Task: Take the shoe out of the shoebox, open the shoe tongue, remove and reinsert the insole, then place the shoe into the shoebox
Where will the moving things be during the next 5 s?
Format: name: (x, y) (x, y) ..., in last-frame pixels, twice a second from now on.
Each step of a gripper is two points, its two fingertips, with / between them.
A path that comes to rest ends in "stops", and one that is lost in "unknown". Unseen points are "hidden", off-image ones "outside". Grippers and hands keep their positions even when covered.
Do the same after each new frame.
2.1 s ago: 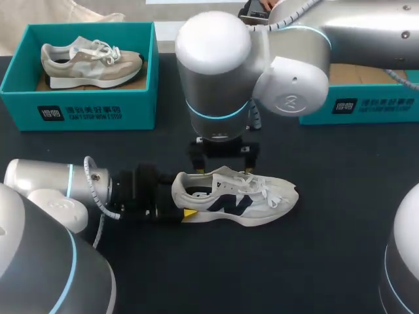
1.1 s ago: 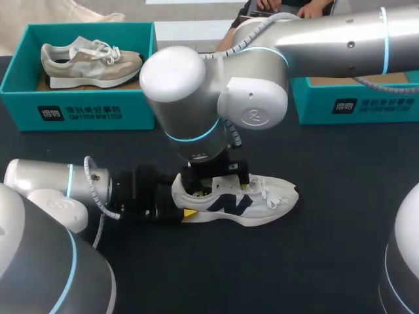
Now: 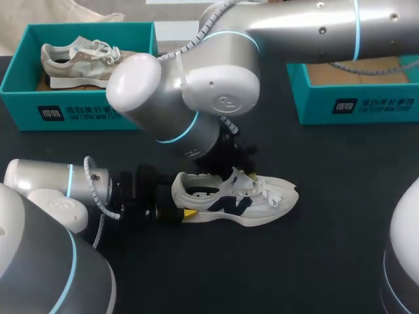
robot's right gripper: (241, 185)/(252, 181) (258, 175)/(258, 175) (277, 169)/(277, 169) (285, 185)/(285, 184) (289, 186)/(299, 179) (265, 161)/(297, 146) (226, 139)/(255, 116) (210, 145)/(215, 136) (212, 138)/(212, 138) (212, 171)/(212, 171) (204, 175)/(204, 175)

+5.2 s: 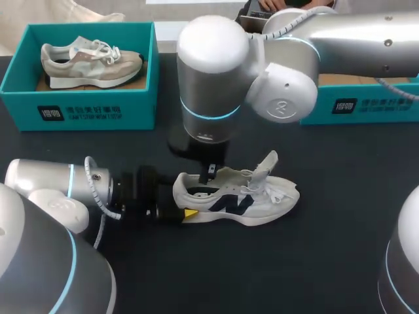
black insole: (233, 199) (233, 199) (233, 199) (233, 199) (233, 198) (229, 193) (225, 187) (221, 182) (217, 180) (213, 179) (211, 179)
robot's right gripper: (210, 180)/(210, 180) (216, 189)/(216, 189) (221, 198)/(221, 198) (222, 197)/(224, 189) (217, 203)/(220, 193) (219, 200)/(220, 200) (230, 184)/(230, 184) (216, 170)/(216, 170) (200, 170)/(200, 169) (197, 175)/(205, 157) (191, 175)/(201, 153)

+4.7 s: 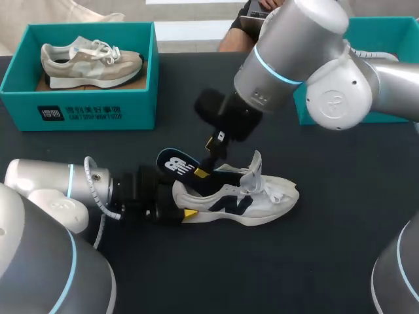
black insole: (211, 179) (211, 179) (211, 179) (211, 179) (210, 179) (202, 167) (194, 151) (192, 122) (208, 118) (223, 115) (233, 118)
robot's right gripper: (199, 177)/(209, 154) (194, 177)/(201, 157) (196, 176)/(198, 167) (193, 179)/(193, 174) (189, 181)/(188, 180) (175, 156)/(175, 155) (171, 148)/(172, 148) (171, 105)/(171, 104) (201, 95)/(201, 94) (211, 98)/(211, 98) (218, 91)/(218, 91)

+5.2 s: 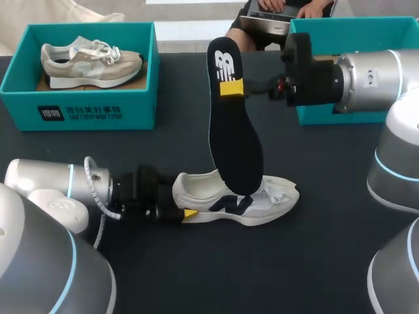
black insole: (235, 120) (241, 136) (241, 145) (241, 150) (241, 154) stops
robot's left gripper: (193, 190)/(196, 214) (193, 190)/(196, 214) (193, 190)/(196, 214) (193, 190)/(196, 214) (190, 188)/(194, 217) (185, 185)/(186, 215) (185, 183)/(183, 215) (182, 173)/(180, 206) (181, 175)/(181, 210) (183, 166)/(183, 199) (194, 162)/(194, 194)
robot's right gripper: (220, 93)/(220, 93) (225, 105)/(225, 105) (226, 117)/(226, 117) (225, 120)/(225, 121) (227, 124)/(227, 124) stops

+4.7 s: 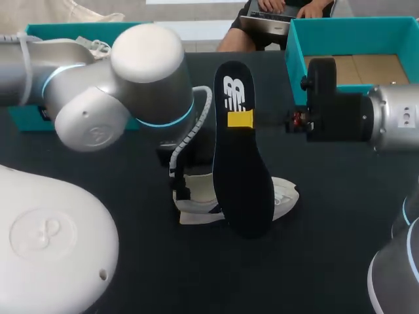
white sneaker with black logo: (236, 198) (236, 198) (236, 198) (233, 195) (224, 187) (214, 180) (209, 174) (214, 172) (226, 177) (231, 185) (232, 186)
robot's left gripper: (185, 166)/(186, 199) (201, 157)/(202, 189) (219, 162)/(221, 188) (227, 180)/(228, 193) (230, 191)/(229, 192) (224, 175)/(223, 175) (217, 173)/(215, 174) (224, 171)/(223, 171) (238, 176)/(236, 175) (240, 184)/(239, 184) (252, 182)/(236, 181)

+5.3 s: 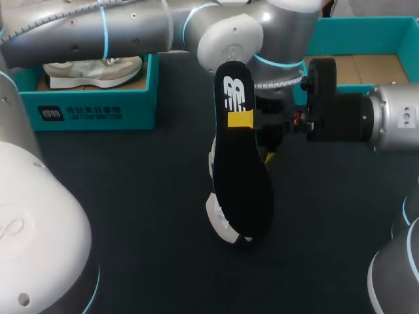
black insole: (242, 154) (242, 154) (259, 144) (287, 132) (299, 124) (295, 117) (287, 110) (280, 99) (260, 104) (240, 115) (230, 117)
robot's left gripper: (261, 162)/(230, 164) (259, 123)/(224, 130) (245, 94)/(209, 108) (223, 79)/(187, 97) (202, 65)/(170, 90) (197, 71)/(171, 97) (197, 72)/(172, 98) (201, 69)/(182, 96) (202, 97)/(195, 124) (214, 106)/(209, 130) (229, 113)/(227, 123)
robot's right gripper: (227, 124)/(227, 124) (227, 124)/(227, 124) (246, 106)/(246, 107) (289, 96)/(289, 96) (292, 90)/(292, 91) (297, 84)/(297, 85) (281, 81)/(280, 82) (273, 67)/(272, 68) (256, 76)/(256, 77) (236, 87)/(236, 88) (223, 86)/(223, 87)

